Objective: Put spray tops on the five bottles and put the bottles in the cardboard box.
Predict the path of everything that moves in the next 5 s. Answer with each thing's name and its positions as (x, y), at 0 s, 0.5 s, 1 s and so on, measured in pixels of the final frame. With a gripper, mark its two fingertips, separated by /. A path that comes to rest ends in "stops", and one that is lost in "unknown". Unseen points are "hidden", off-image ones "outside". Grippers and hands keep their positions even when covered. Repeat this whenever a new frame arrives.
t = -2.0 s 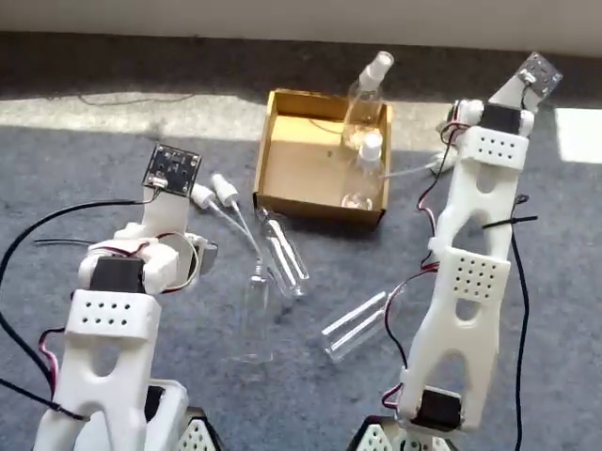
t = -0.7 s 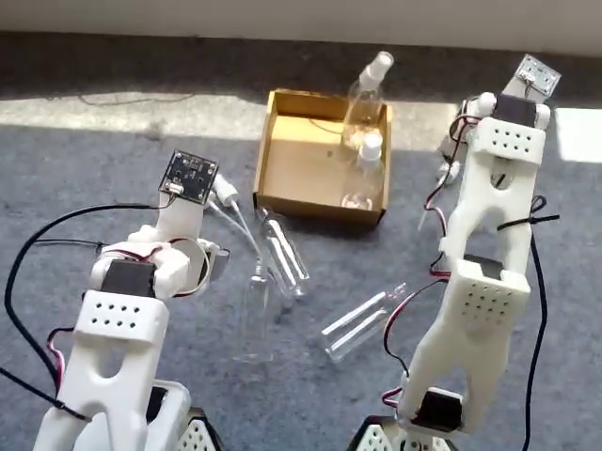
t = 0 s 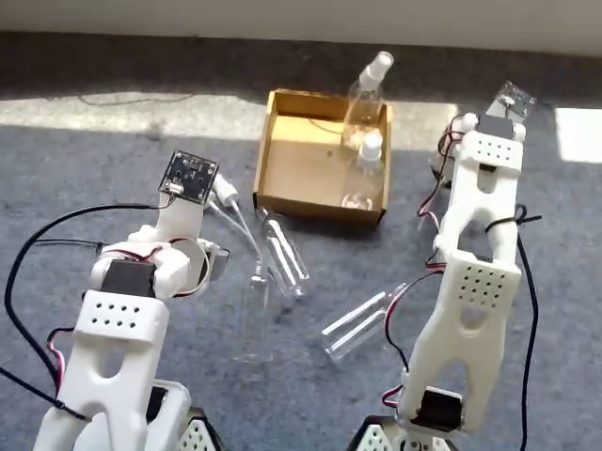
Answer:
white spray top with tube: (439, 189) (446, 192) (446, 192) (446, 192) (458, 211) (462, 256) (458, 265) (455, 273) (455, 273) hidden (455, 273)
right gripper: (435, 172)/(467, 185) (445, 167)/(462, 173) (443, 168)/(461, 175) (435, 179)/(461, 186) (454, 189)/(473, 193) (444, 237)/(474, 239) (432, 238)/(469, 241) (413, 247)/(453, 248) (397, 297)/(434, 284) (376, 295)/(415, 293) (357, 290)/(398, 300)

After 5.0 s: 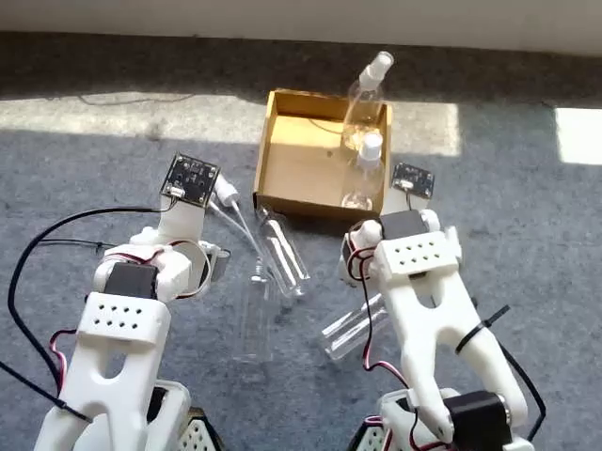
white spray top with tube: (455, 273) (455, 273) (455, 273) (455, 273) (455, 273) (455, 273) (455, 273) (455, 273) hidden hidden (423, 288)
clear plastic bottle: (362, 323) (364, 333) (371, 323) hidden hidden hidden hidden (500, 272) (500, 272) hidden hidden
right gripper: (357, 290)/(398, 300) (355, 306)/(394, 318) (365, 298)/(403, 314) (401, 279)/(437, 293) (449, 264)/(482, 271) (497, 249)/(527, 249) (490, 260)/(520, 253) (475, 248)/(510, 245) (448, 248)/(484, 245) (431, 257)/(461, 254) (416, 263)/(436, 262)

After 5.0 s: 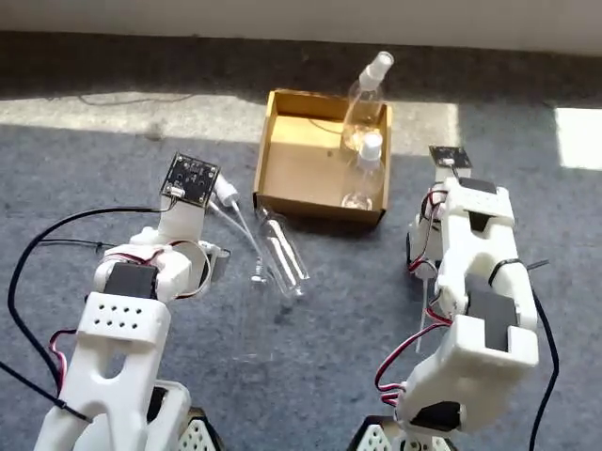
white spray top with tube: (423, 288) (389, 312) (357, 322) (346, 316) stops
left gripper: (194, 272)/(206, 276) (194, 272)/(206, 276) (194, 272)/(206, 276) (194, 272)/(206, 276) (194, 272)/(206, 276) (194, 272)/(206, 276) (194, 272)/(206, 276) (197, 271)/(209, 275) (245, 262)/(262, 270) (300, 274)/(324, 283) (320, 280)/(352, 285)
right gripper: (416, 263)/(436, 262) (375, 287)/(395, 284) (363, 292)/(387, 286) (396, 273)/(430, 268) (432, 262)/(473, 260) (469, 253)/(515, 255) (472, 252)/(511, 256) (473, 248)/(507, 252) (443, 262)/(475, 260) (450, 283)/(482, 282) (474, 289)/(505, 289)

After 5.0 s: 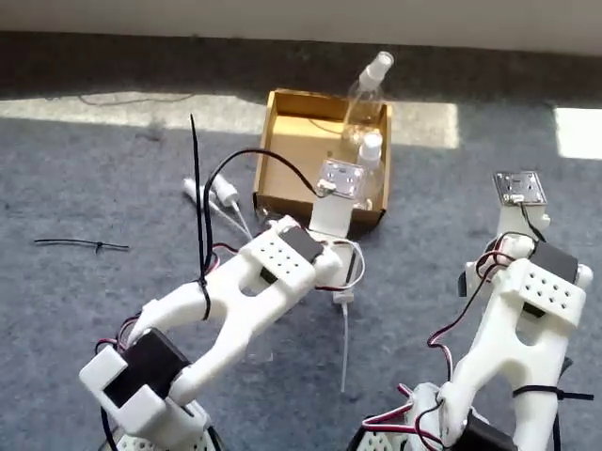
white spray top with tube: (343, 315) (342, 314) (323, 301) (299, 196) (217, 207) (181, 194) (217, 128) (282, 131) (286, 131) (298, 138) (302, 165)
clear plastic bottle: hidden hidden hidden hidden (355, 200) (302, 207) (290, 242) (290, 246) (290, 246) (290, 246) (312, 236)
left gripper: (321, 279)/(353, 284) (326, 285)/(353, 289) (326, 274)/(344, 280) (299, 170)/(319, 176) (221, 146)/(243, 150) (179, 107)/(207, 109) (209, 59)/(241, 62) (281, 64)/(312, 69) (288, 64)/(319, 70) (305, 74)/(335, 81) (293, 114)/(323, 120)
right gripper: (474, 289)/(506, 289) (472, 288)/(504, 288) (469, 287)/(501, 286) (421, 259)/(453, 253) (339, 204)/(373, 191) (276, 200)/(315, 184) (260, 229)/(301, 208) (254, 230)/(295, 206) (255, 229)/(295, 205) (255, 229)/(295, 205) (282, 222)/(322, 198)

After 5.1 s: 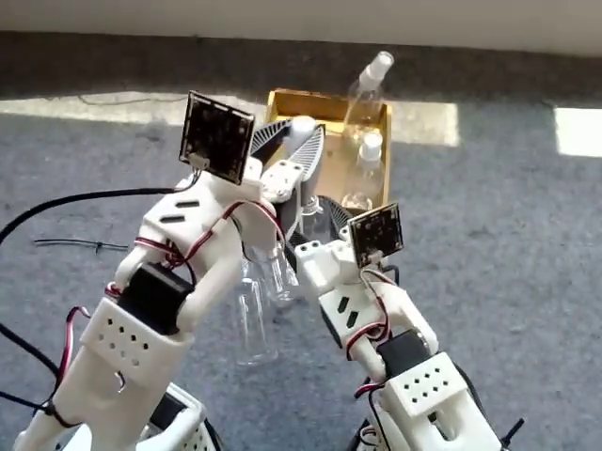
white spray top with tube: (303, 169) (309, 199) (310, 205) (296, 159) (282, 114) (255, 73) (276, 59) (286, 76) (288, 87) stops
clear plastic bottle: (315, 235) (315, 235) (315, 235) (302, 191) (289, 147) (265, 104) (281, 87) (288, 103) (289, 113) stops
left gripper: (292, 120)/(322, 126) (298, 146)/(331, 154) (269, 131)/(306, 140) (215, 174)/(245, 180) (162, 218)/(185, 220) (132, 244)/(150, 244) (136, 246)/(153, 246) stops
right gripper: (286, 221)/(325, 197) (285, 221)/(327, 197) (283, 219)/(327, 195) (271, 173)/(315, 154) (259, 128)/(302, 113) (237, 88)/(278, 73) (254, 62)/(297, 50) (263, 78)/(305, 72) (267, 88)/(307, 84) stops

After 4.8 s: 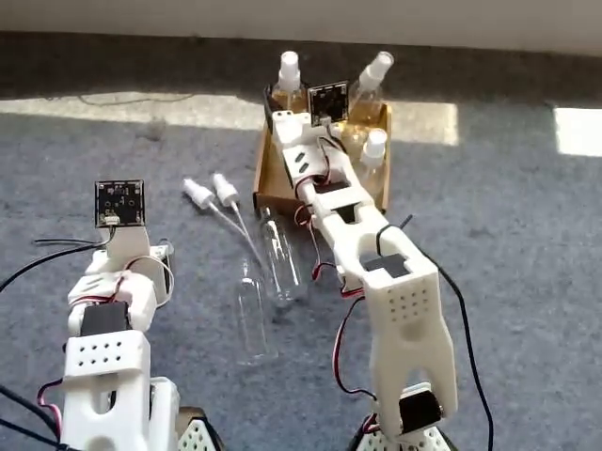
white spray top with tube: (289, 87) (292, 88) (295, 91) (299, 100) stops
clear plastic bottle: (290, 114) (292, 115) (294, 117) (298, 124) (298, 124) hidden (298, 124) stops
left gripper: (136, 247)/(154, 247) (136, 247)/(154, 247) (136, 247)/(154, 247) (136, 247)/(154, 247) (136, 247)/(154, 247) (136, 247)/(154, 247) (137, 247)/(155, 247) (128, 250)/(146, 250) (122, 253)/(140, 252) stops
right gripper: (268, 88)/(308, 84) (272, 90)/(312, 86) (275, 92)/(317, 88) (276, 92)/(322, 87) (274, 83)/(324, 78) (270, 47)/(320, 42) (271, 3)/(319, 0) (257, 95)/(300, 85) (245, 207)/(282, 192) (250, 247)/(285, 232) (254, 255)/(288, 240)

